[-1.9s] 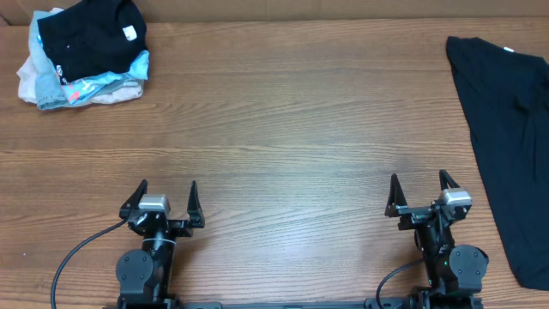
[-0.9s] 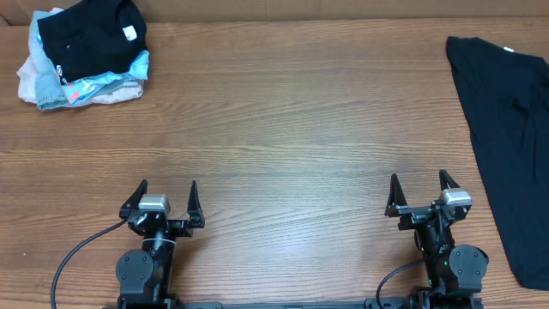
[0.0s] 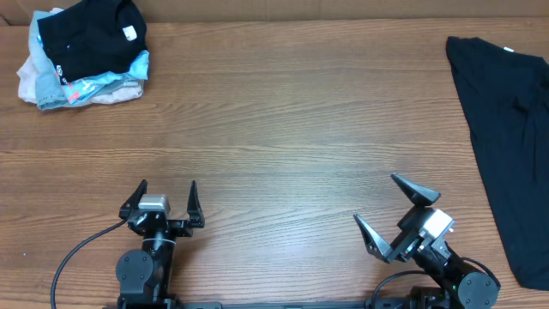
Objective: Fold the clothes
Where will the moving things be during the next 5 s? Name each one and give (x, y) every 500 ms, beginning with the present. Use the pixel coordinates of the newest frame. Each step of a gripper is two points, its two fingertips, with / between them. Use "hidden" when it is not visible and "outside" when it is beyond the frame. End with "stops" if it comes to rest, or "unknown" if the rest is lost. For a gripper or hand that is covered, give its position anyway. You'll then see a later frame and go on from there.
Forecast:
black t-shirt: (514, 144) (514, 144) (514, 144) (514, 144) (514, 144) (514, 144) (514, 144) (514, 144) (506, 141) (464, 126) (423, 111)
robot's right gripper: (356, 216)/(392, 177) (364, 216)/(405, 176) (412, 169)/(471, 146) (425, 37)/(477, 35) (502, 49)/(546, 62) (516, 85)/outside (503, 87)/(537, 104) (502, 92)/(534, 110) (513, 97)/(524, 103) (519, 96)/(519, 96) (471, 14)/(471, 14)

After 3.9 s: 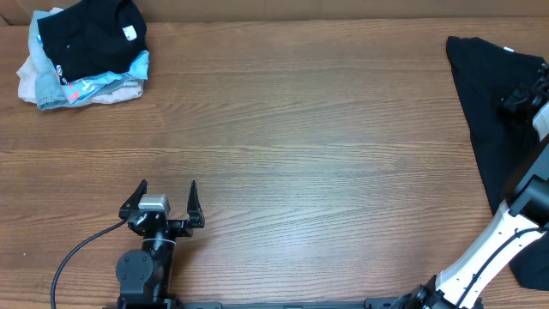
black t-shirt: (514, 144) (473, 129) (431, 114) (390, 100) (300, 107) (276, 112) stops
robot's right gripper: (510, 96)/(526, 105) (518, 99)/(518, 99) (501, 30)/(501, 30) (299, 46)/(299, 46) (215, 115)/(244, 106) (332, 66)/(363, 78) (396, 62)/(427, 83) (356, 84)/(389, 99) (356, 95)/(385, 108) (358, 105)/(382, 115) (371, 109)/(371, 109)

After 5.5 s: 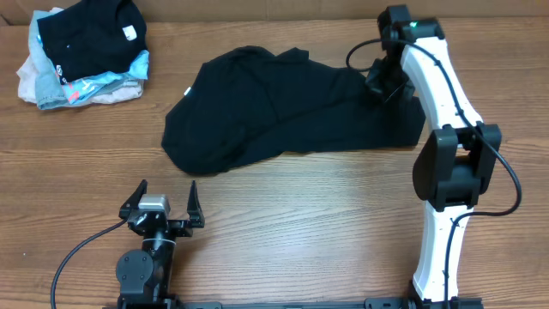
black t-shirt: (282, 111) (286, 111) (287, 112) (287, 112) (287, 112) (287, 112) (287, 112) (290, 113) stops
robot's left gripper: (145, 183)/(191, 182) (143, 183)/(189, 182) (143, 183)/(188, 182) (158, 173)/(204, 182) (169, 124)/(215, 138) (224, 103)/(262, 110) (229, 111)/(267, 120) (247, 122)/(247, 122) (219, 81)/(219, 81) (206, 113)/(206, 113) (211, 119)/(211, 119)
robot's right gripper: (384, 100)/(384, 100) (397, 113)/(397, 114) (399, 101)/(400, 101) (391, 130)/(392, 130) (392, 128)/(393, 128) (391, 126)/(393, 126) (390, 125)/(393, 126) (389, 125)/(393, 126) (382, 118)/(404, 125) (365, 122)/(402, 134) (346, 142)/(371, 150)

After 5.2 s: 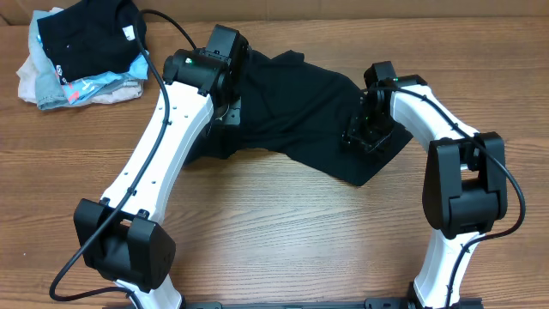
black t-shirt: (293, 114) (293, 114) (300, 112) (296, 115) (307, 158) (303, 135) (303, 104) (308, 110) (296, 80) (295, 54) (300, 78)
robot's left gripper: (212, 117)/(212, 117) (212, 117)/(212, 117) (207, 112)/(207, 112) (182, 100)/(183, 100) (104, 86)/(104, 86) outside outside (129, 19)/(130, 19) outside outside (195, 56)/(195, 56)
robot's right gripper: (344, 146)/(363, 153) (348, 147)/(350, 147) (375, 133)/(375, 133) (420, 113)/(420, 113) (467, 97)/(467, 97) (470, 54)/(471, 54) (454, 43)/(455, 43) (466, 49)/(466, 50) outside outside (425, 51)/(426, 51)

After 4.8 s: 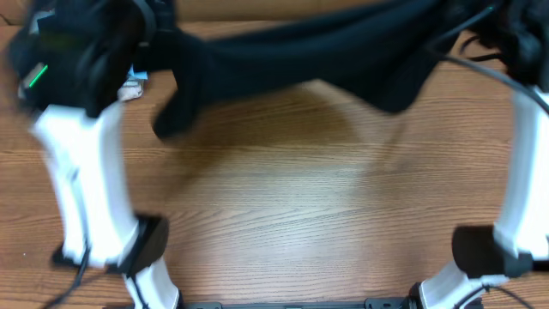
black t-shirt: (300, 60) (299, 104) (301, 121) (302, 125) (302, 125) (302, 125) (294, 124) (274, 121) (267, 119) (267, 116) (281, 107)
robot's left gripper: outside (200, 68)/(203, 68) (194, 78)/(227, 79) (217, 71)/(253, 73) (225, 87)/(228, 87) (237, 85)/(237, 85) (239, 101)/(240, 101) (213, 104)/(213, 104) (195, 105)/(195, 105) stops
robot's right gripper: outside (428, 84)/(428, 84) (428, 112)/(439, 117) (405, 129)/(453, 147) (425, 98)/(427, 99) (394, 103)/(398, 105) (388, 97)/(419, 109) (367, 118)/(401, 127) (342, 116)/(373, 121) (344, 122)/(344, 122) (365, 66)/(379, 66)

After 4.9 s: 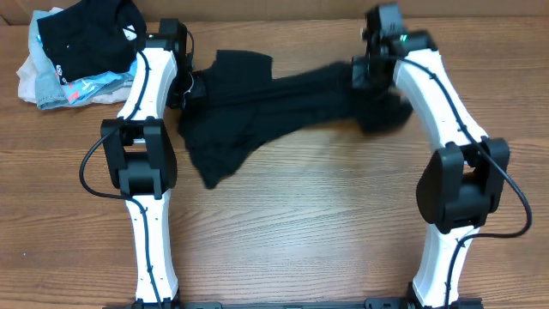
black t-shirt: (281, 107) (277, 103) (273, 100) (273, 100) (273, 100) (279, 100) (286, 100) stops
robot's left gripper: (195, 106)/(195, 106) (189, 106)/(189, 106) (176, 113)/(211, 103) (176, 113)/(212, 102) (176, 112)/(212, 102) (176, 113)/(212, 103) (179, 117)/(209, 110) (195, 110)/(236, 109) (230, 118)/(266, 128) (227, 131)/(258, 139) (240, 136)/(240, 136)
robot's right gripper: (366, 82)/(367, 82) (364, 64)/(407, 64) (354, 67)/(392, 71) (385, 66)/(420, 78) (378, 75)/(402, 83) (386, 83)/(395, 86) (407, 73)/(408, 73) (408, 82)/(408, 83) stops

